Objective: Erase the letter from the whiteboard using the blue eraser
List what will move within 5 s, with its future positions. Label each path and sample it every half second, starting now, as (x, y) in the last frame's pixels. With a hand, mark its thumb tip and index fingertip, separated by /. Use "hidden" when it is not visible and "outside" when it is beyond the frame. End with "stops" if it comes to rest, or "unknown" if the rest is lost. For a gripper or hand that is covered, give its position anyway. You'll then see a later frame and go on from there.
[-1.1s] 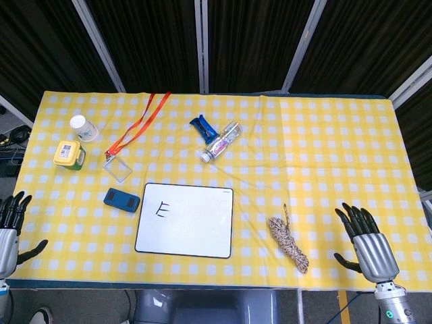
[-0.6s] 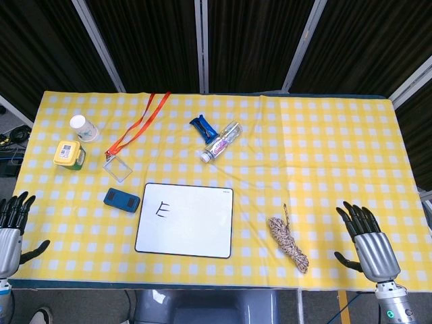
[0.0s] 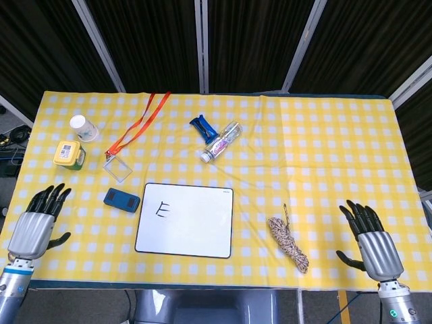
blue eraser: (121, 200) (121, 200) (121, 200) (121, 200) (126, 199) (148, 196) (179, 213) (174, 212) (164, 205) (170, 206) (191, 212)
left robot hand: (70, 234)/(70, 189) (100, 216)/(113, 183) (119, 217)/(134, 190) (124, 213)/(136, 189) (132, 212)/(140, 190) (154, 209)/(161, 188) (184, 225)/(191, 206) (180, 223)/(186, 203) (170, 216)/(176, 196) (176, 217)/(182, 197) (196, 224)/(204, 204)
right robot hand: (337, 252)/(340, 207) (339, 250)/(343, 205) (341, 249)/(347, 202) stops

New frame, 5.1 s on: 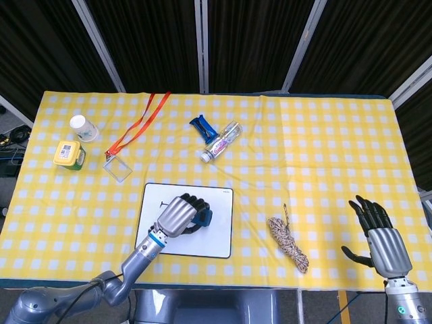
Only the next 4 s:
blue eraser: (196, 213) (183, 206) (170, 199) (175, 201) (181, 203) (153, 200) (118, 204) (113, 210) (123, 209)
left robot hand: (200, 225)/(209, 206) (188, 217)/(196, 198) (176, 210)/(182, 190) (181, 213)/(188, 193) (187, 214)/(194, 194) (160, 212)/(166, 191) (126, 215)/(131, 194) (112, 220)/(117, 194) (110, 219)/(115, 186)
right robot hand: (342, 248)/(349, 201) (340, 248)/(347, 202) (340, 249)/(346, 202) (340, 249)/(346, 202) (341, 248)/(348, 201) (341, 248)/(347, 202) (338, 250)/(344, 204) (336, 253)/(339, 207) (334, 254)/(337, 208)

